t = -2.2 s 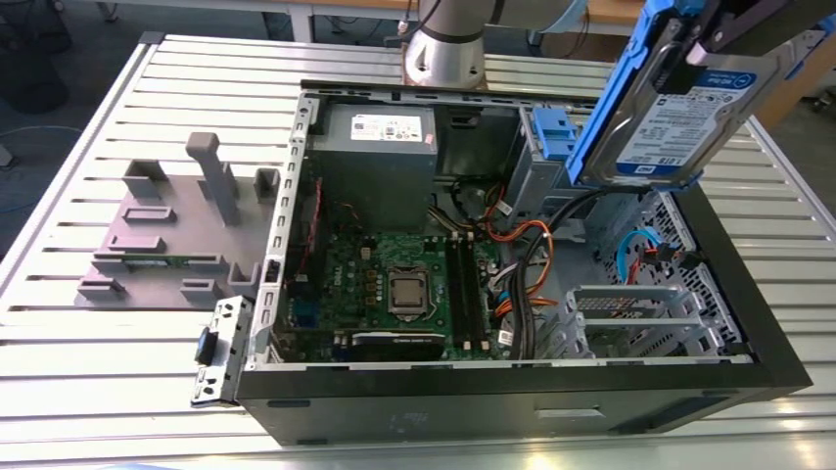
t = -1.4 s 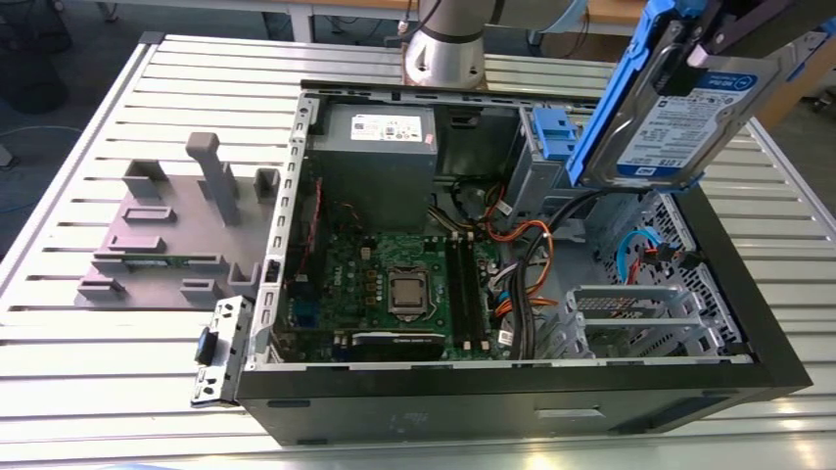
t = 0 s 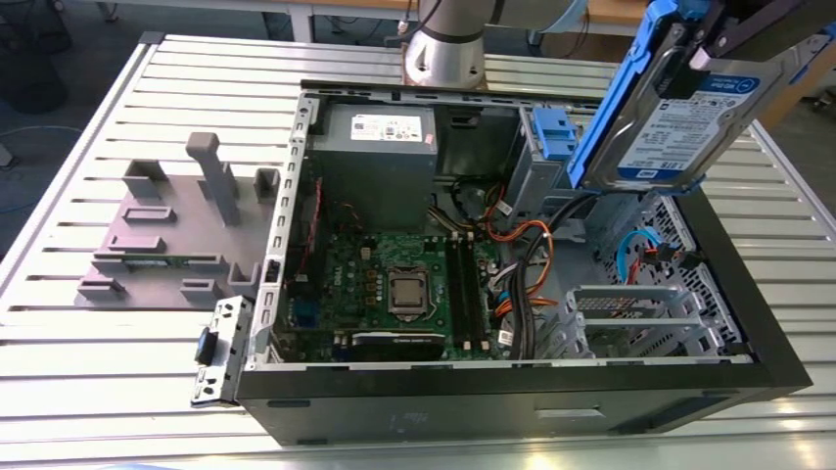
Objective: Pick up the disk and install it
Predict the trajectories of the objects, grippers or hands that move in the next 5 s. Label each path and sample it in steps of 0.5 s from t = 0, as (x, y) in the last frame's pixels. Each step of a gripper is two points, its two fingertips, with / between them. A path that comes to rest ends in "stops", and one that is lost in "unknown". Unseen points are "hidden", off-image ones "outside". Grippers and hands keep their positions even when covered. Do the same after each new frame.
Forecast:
hard disk in blue caddy: (684, 102) (684, 103) (685, 104) (686, 104) (686, 106) (690, 113) (692, 117) (692, 119) stops
gripper: (653, 66)/(667, 90) (654, 66)/(668, 91) (654, 67)/(668, 92) (655, 68)/(669, 93) (655, 69)/(670, 94) (657, 71)/(671, 97) (661, 79)/(676, 106) (662, 81)/(677, 107) stops

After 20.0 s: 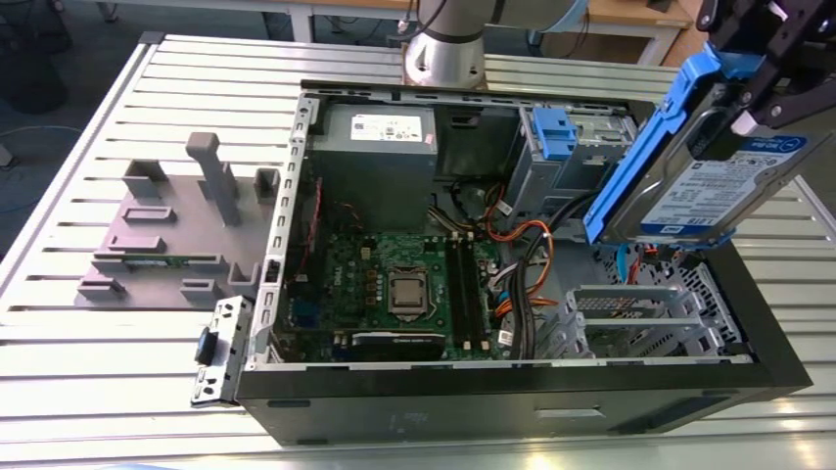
hard disk in blue caddy: (713, 161) (713, 162) (714, 164) (715, 164) (715, 166) (716, 168) (716, 169) (717, 170) (717, 171) stops
gripper: (685, 117)/(703, 148) (686, 118)/(704, 150) (686, 120)/(704, 151) (687, 121)/(705, 152) (687, 122)/(706, 153) (688, 123)/(707, 155) (689, 124)/(707, 156) (689, 125)/(708, 157) (691, 127)/(709, 159) stops

